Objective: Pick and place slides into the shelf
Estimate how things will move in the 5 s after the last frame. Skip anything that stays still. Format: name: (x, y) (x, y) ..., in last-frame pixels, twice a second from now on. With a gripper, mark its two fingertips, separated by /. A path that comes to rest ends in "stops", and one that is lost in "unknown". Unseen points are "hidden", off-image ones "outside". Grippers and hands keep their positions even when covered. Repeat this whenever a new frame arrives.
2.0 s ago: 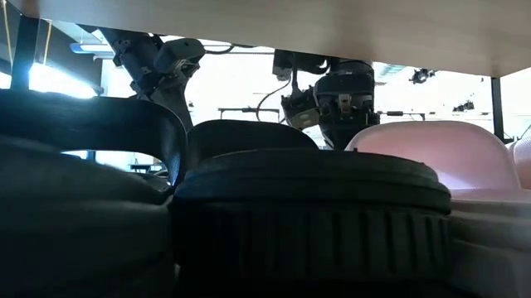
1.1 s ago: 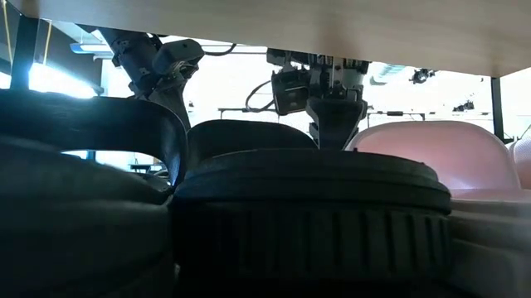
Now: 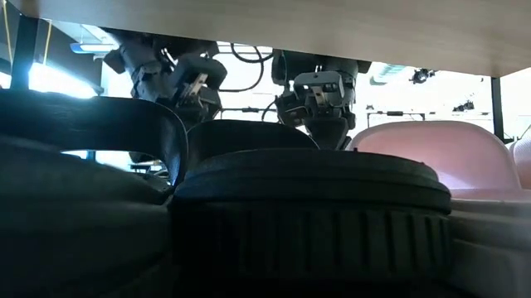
black slide sandal: (310, 214) (310, 214) (310, 214) (311, 214) (329, 211) (348, 207) (355, 209) stops
pink slide sandal: (455, 195) (455, 195) (455, 195) (455, 195) (460, 184) (465, 172) stops
left gripper: (189, 170)/(202, 170) (195, 178)/(206, 178) (208, 185)/(218, 185) (225, 195)/(235, 195) (224, 192)/(234, 192) (222, 189)/(232, 189) (223, 188)/(233, 188) (227, 180)/(237, 180) (237, 166)/(247, 166) (239, 164)/(249, 164) (240, 163)/(250, 163)
right gripper: (324, 164)/(334, 164) (341, 150)/(348, 150) (371, 144)/(377, 145) (379, 142)/(385, 144) (378, 139)/(385, 141) (377, 137)/(384, 138) (377, 130)/(383, 132) (379, 104)/(384, 108) outside outside outside

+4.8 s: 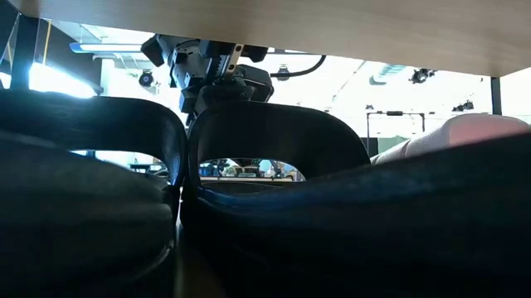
pink slide sandal: (461, 172) (461, 172) (461, 172) (461, 172) (461, 172) (461, 172) (451, 173) (446, 174) stops
left gripper: (240, 163)/(250, 163) (240, 163)/(250, 163) (240, 163)/(250, 163) (240, 163)/(250, 163) (240, 163)/(250, 163) (240, 163)/(250, 163) (240, 163)/(250, 163) (237, 163)/(247, 163) (241, 166)/(251, 166) (227, 181)/(237, 181) (205, 198)/(215, 198)

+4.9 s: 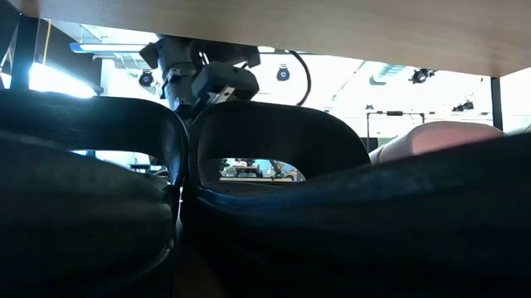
pink slide sandal: (445, 175) (439, 176) (435, 176) stops
wooden shelf with black posts: (270, 124) (270, 124) (270, 124) (270, 124) (264, 125) (263, 126) (263, 126) (263, 126) (263, 126) (263, 126) (259, 127)
left gripper: (204, 199)/(214, 199) (208, 197)/(218, 197) (211, 195)/(221, 195) (213, 195)/(223, 195) (215, 195)/(225, 195) stops

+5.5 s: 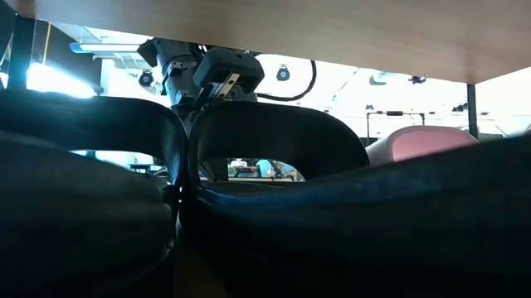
left gripper: (217, 193)/(227, 193) (216, 199)/(225, 199) (214, 205)/(224, 205) (238, 193)/(246, 191) (247, 185)/(254, 181) (249, 175)/(257, 172) (251, 142)/(261, 139) (270, 118)/(278, 115) (294, 98)/(298, 90) (300, 85)/(304, 79) (297, 68)/(301, 62)

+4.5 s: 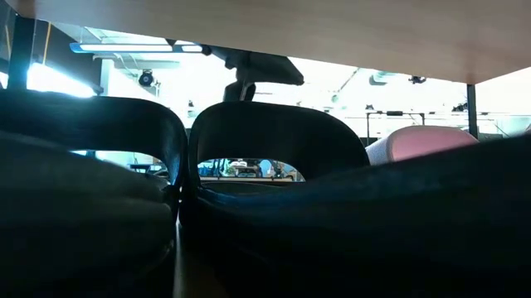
left gripper: (300, 85)/(304, 79) (297, 68)/(301, 62) (295, 57)/(299, 52) outside outside outside outside outside outside outside outside

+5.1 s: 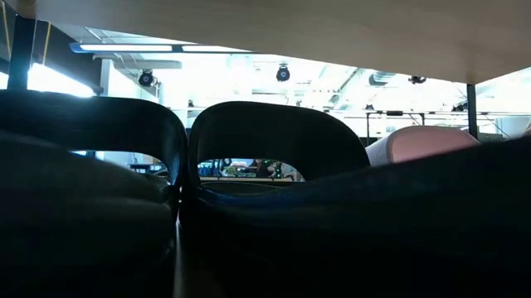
left gripper: outside outside outside outside (126, 18)/(124, 13) (134, 37)/(131, 32) (138, 62)/(136, 57) (139, 71)/(138, 66) stops

